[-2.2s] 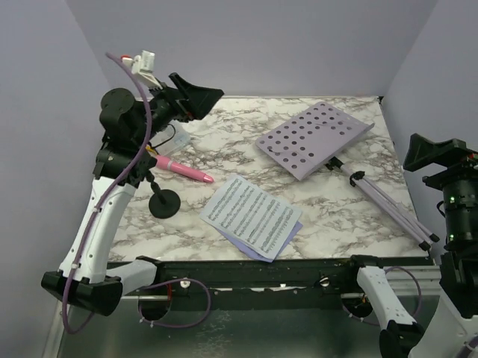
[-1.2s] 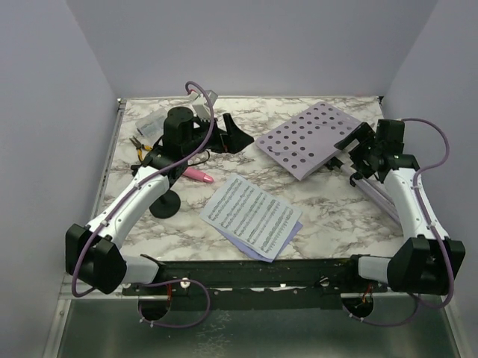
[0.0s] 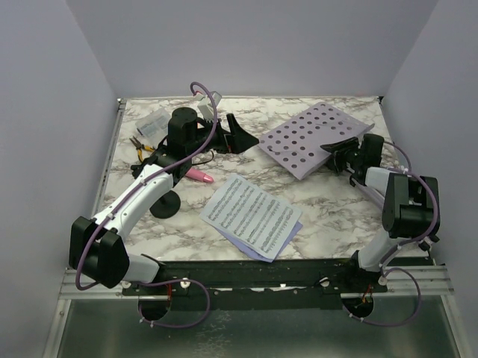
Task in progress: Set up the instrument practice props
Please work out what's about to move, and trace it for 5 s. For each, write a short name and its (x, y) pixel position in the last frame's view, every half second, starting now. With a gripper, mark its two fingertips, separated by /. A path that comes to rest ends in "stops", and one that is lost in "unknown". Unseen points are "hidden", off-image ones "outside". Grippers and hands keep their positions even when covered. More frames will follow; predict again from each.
lilac perforated music stand: (334, 157) (333, 153) (331, 122) (337, 85) (350, 65) (366, 52) (360, 63) (364, 68) (372, 66) (364, 63) (351, 62)
robot's left gripper: (242, 139)/(259, 140) (243, 139)/(259, 141) (232, 131)/(249, 133) (232, 136)/(246, 133) (258, 143)/(268, 138) (276, 129)/(285, 127) (262, 98)/(271, 109) (288, 96)/(295, 103) (310, 92)/(312, 95) (308, 88)/(308, 88) (306, 86)/(306, 86)
robot's right gripper: (322, 147)/(324, 157) (321, 147)/(322, 154) (327, 116)/(325, 123) (335, 89)/(331, 96) (357, 53)/(352, 58) (346, 72)/(342, 73) (338, 86)/(335, 87) (338, 91)/(335, 91) (343, 95)/(340, 95) (339, 115)/(344, 114) (344, 127)/(367, 131)

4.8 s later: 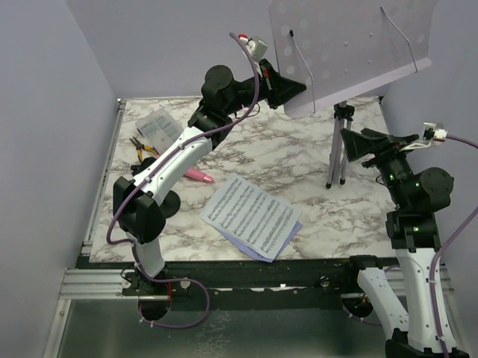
lilac perforated music stand: (349, 61) (356, 63) (371, 66) (366, 66) (364, 66) (359, 69) (374, 71) (378, 70) (385, 72) (388, 70) (383, 60)
robot's left gripper: (305, 85)/(305, 85) (309, 89)/(309, 89) (317, 97)/(317, 97) (315, 96)/(316, 96) (315, 96)/(316, 96) (301, 100)/(314, 117) (240, 122)/(260, 138) (287, 178)/(303, 186) (319, 162)/(329, 167) (331, 154)/(337, 157) (327, 149)/(332, 152)
robot's right gripper: (345, 127)/(364, 128) (348, 117)/(370, 117) (348, 107)/(367, 104) (348, 101)/(364, 98) (346, 97)/(358, 93) (346, 97)/(348, 96) (353, 104)/(357, 103) (353, 110)/(356, 109) (356, 110)/(359, 109) (358, 106)/(362, 106) (359, 92)/(363, 92)

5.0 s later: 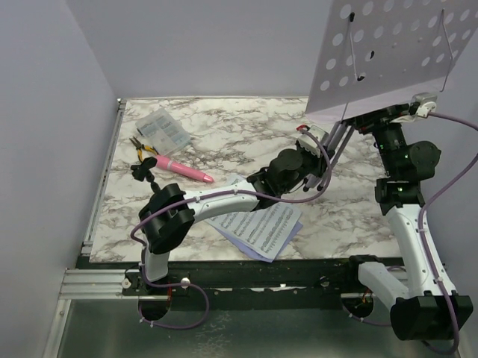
lilac perforated music stand: (383, 60) (368, 63) (368, 80) (376, 91) (382, 93) (381, 91) (384, 88) (380, 83) (360, 83) (367, 77) (372, 78)
robot's left gripper: (327, 149)/(332, 152) (319, 151)/(323, 154) (314, 168)/(318, 171) (282, 159)/(302, 169) (291, 141)/(309, 152) (312, 140)/(319, 144) (313, 132)/(324, 139) (311, 125)/(317, 130) (312, 128)/(316, 133) (317, 124)/(321, 129) (317, 127)/(321, 132)
robot's right gripper: (359, 92)/(363, 91) (346, 91)/(350, 89) (338, 115)/(341, 113) (345, 116)/(349, 113) (345, 116)/(348, 114) (343, 116)/(346, 114) (345, 115)/(348, 113) (344, 106)/(347, 103) (340, 99)/(343, 96) (344, 92)/(348, 90) (348, 98)/(351, 97)

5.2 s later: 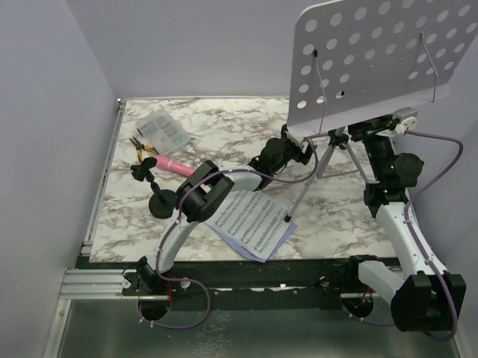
lilac perforated music stand: (373, 78) (378, 73) (384, 65) (383, 60) (368, 55) (359, 56) (351, 52) (338, 45) (331, 45) stops
robot's left gripper: (299, 132)/(314, 145) (296, 129)/(315, 140) (310, 163)/(325, 175) (310, 149)/(318, 155) (303, 144)/(309, 148) (290, 139)/(304, 149) (308, 135)/(311, 138) (294, 127)/(296, 129) (296, 130)/(298, 132) stops
robot's right gripper: (351, 100)/(355, 99) (357, 96)/(361, 95) (369, 92)/(373, 92) (372, 87)/(376, 87) (357, 82)/(361, 82) (339, 82)/(343, 81) (339, 79)/(344, 79) (352, 62)/(352, 62) (350, 94)/(362, 94) (322, 112)/(347, 114) (308, 94)/(331, 88)

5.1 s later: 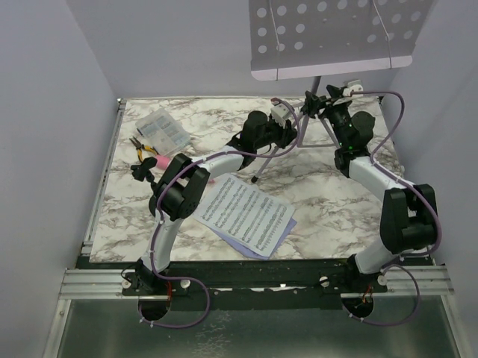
lilac perforated music stand: (331, 45) (345, 47) (362, 49) (375, 50) (369, 48) stops
robot's left gripper: (296, 133)/(298, 135) (301, 138)/(303, 140) (309, 151)/(311, 153) (313, 153)/(315, 155) (308, 152)/(309, 154) stops
robot's right gripper: (308, 91)/(327, 85) (321, 86)/(325, 85) (340, 92)/(345, 92) (347, 94)/(352, 94) (331, 121)/(353, 123) (323, 135)/(336, 135) (328, 134)/(333, 135) (329, 134)/(331, 135) (333, 134)/(331, 140) (341, 125)/(350, 132) (332, 128)/(340, 128)

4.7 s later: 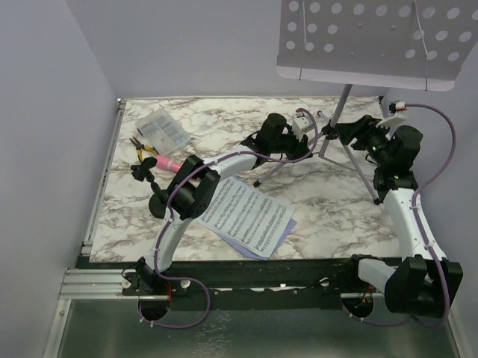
robot's right gripper: (337, 124)/(350, 126) (329, 131)/(337, 131) (323, 134)/(334, 134) (319, 129)/(330, 129) (324, 126)/(328, 126) (329, 127)/(330, 128) (320, 123)/(333, 126) (316, 129)/(327, 130) (325, 131)/(326, 132) (329, 132)/(328, 137) (333, 121)/(342, 126)

